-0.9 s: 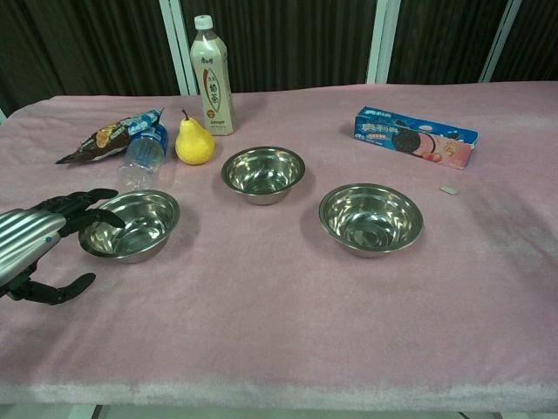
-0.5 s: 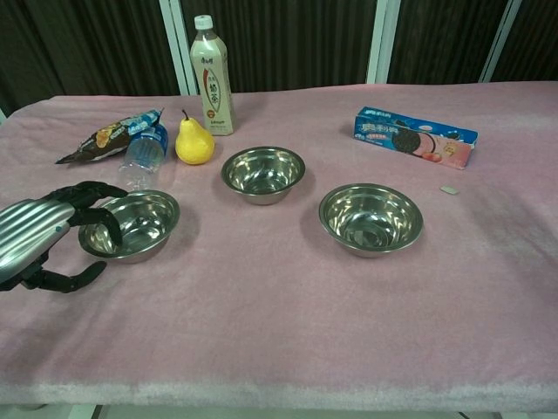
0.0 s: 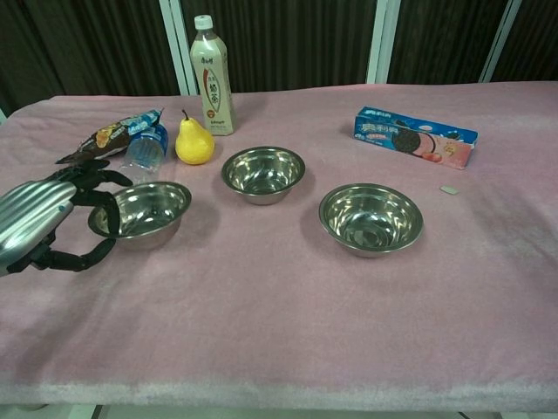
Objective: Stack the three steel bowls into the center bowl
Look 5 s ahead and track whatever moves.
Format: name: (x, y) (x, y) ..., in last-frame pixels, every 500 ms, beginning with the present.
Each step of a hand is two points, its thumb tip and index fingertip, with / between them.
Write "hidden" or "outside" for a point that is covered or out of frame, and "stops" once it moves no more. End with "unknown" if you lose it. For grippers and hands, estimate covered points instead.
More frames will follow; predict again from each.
steel bowl: (140, 215) (182, 123) (245, 151) (263, 175) stops
steel bowl: (371, 219) (371, 219) (371, 219) (371, 219) (371, 219) (371, 219) (367, 218) (343, 200) (289, 146) (265, 152) (264, 173)
left robot hand: (113, 240)/(114, 233) (159, 153)/(158, 146) (223, 166)/(226, 151) (209, 179)/(216, 125) (89, 142)/(81, 93) (17, 120)/(0, 74) outside outside outside outside outside
right robot hand: outside outside outside outside outside (485, 255)/(433, 192) (391, 251)/(378, 233) (368, 216)/(361, 209) (310, 142)/(303, 131) (290, 148)/(280, 138) (335, 198)/(293, 150)

